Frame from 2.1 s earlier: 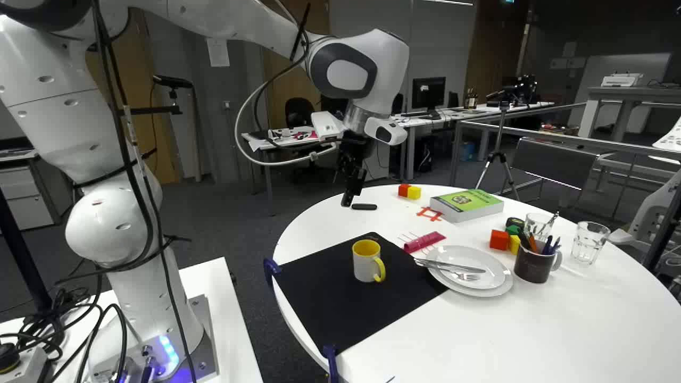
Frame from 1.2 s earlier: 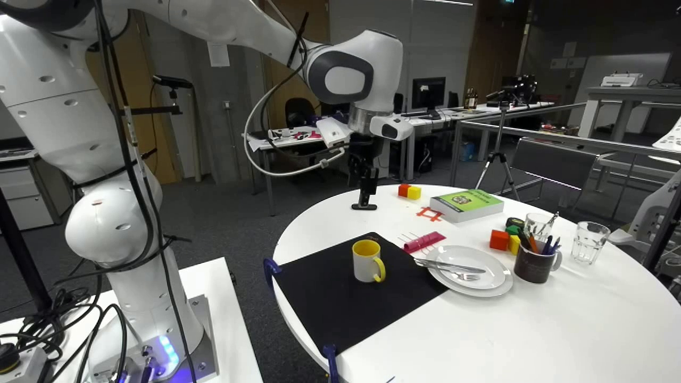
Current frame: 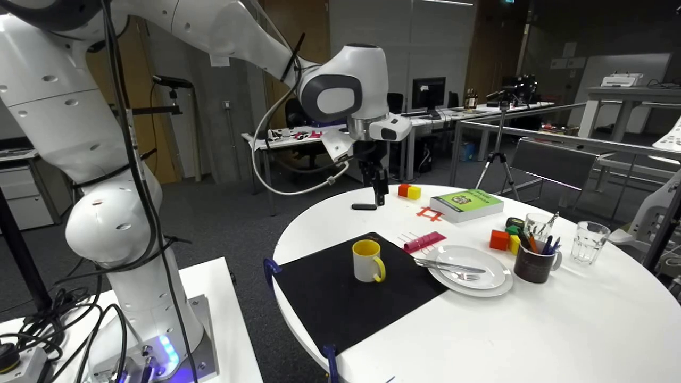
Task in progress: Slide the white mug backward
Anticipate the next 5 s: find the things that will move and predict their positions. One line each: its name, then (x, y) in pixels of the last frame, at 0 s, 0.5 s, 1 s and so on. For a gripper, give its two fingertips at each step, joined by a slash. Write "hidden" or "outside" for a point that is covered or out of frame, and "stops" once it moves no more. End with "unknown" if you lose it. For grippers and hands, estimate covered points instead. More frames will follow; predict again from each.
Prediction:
gripper: (381, 205)/(369, 188) (382, 226)/(371, 209) (391, 238)/(375, 222) (395, 244)/(376, 228) (399, 247)/(380, 232) (398, 252)/(380, 237) (394, 255)/(381, 244) (389, 252)/(387, 250) (387, 255)/(387, 255) (384, 257)/(384, 257) (382, 260)/(382, 260)

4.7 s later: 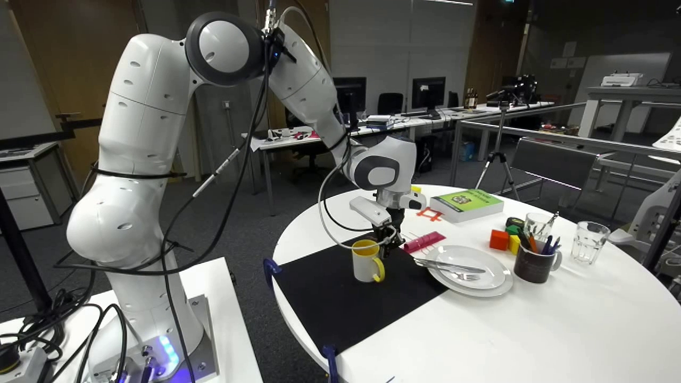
gripper: (384, 258)/(384, 258) (379, 263)/(379, 263) (374, 266)/(374, 265) (375, 265)/(374, 265) (375, 265)/(375, 265) (376, 264)/(376, 263) (385, 259)/(385, 259) (391, 248)/(391, 248) (383, 240)/(383, 240) (373, 240)/(373, 240) (367, 243)/(367, 243)

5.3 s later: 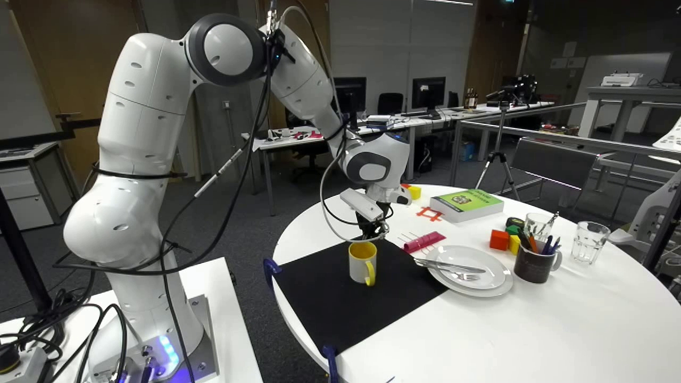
white mug with yellow handle: (363, 263) (362, 264) (362, 263) (362, 263) (361, 263) (361, 263) (361, 263) (358, 263) (356, 264) (352, 265) (348, 265)
gripper: (365, 244)/(365, 244) (362, 248)/(361, 248) (363, 248)/(363, 248) (369, 246)/(369, 246) (373, 245)/(372, 245) (378, 244)/(378, 244) (377, 248)/(377, 248) (375, 257)/(375, 257) (374, 262)/(374, 262) (371, 264)/(371, 264) (366, 266)/(366, 266)

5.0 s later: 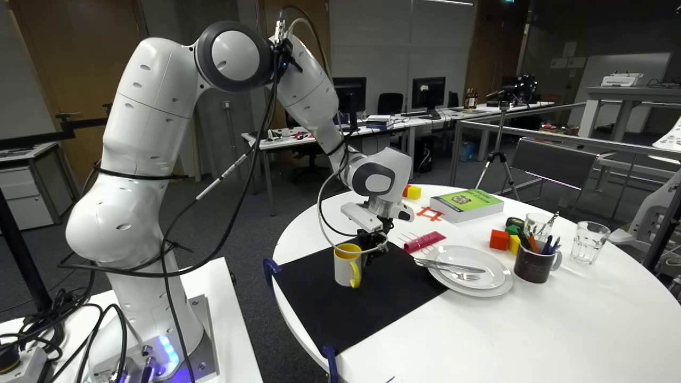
white mug with yellow handle: (348, 265) (347, 265) (347, 265) (347, 265) (347, 265) (345, 267) (343, 269) (342, 271) (340, 273) stops
gripper: (366, 266)/(366, 266) (367, 265)/(367, 265) (375, 259)/(375, 259) (370, 255)/(370, 255) (361, 253)/(361, 253) (354, 255)/(354, 255) (350, 256)/(350, 256) (351, 257)/(351, 256) (345, 261)/(345, 260) (350, 262)/(350, 262) (377, 250)/(377, 250)

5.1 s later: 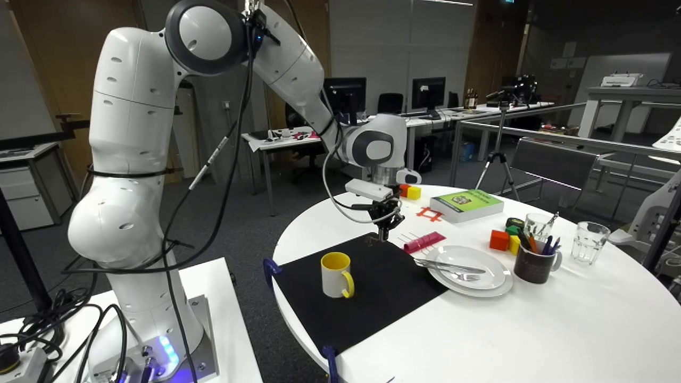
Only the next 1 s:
gripper: (383, 241)/(383, 241) (390, 204)/(390, 204) (366, 176)/(366, 176)

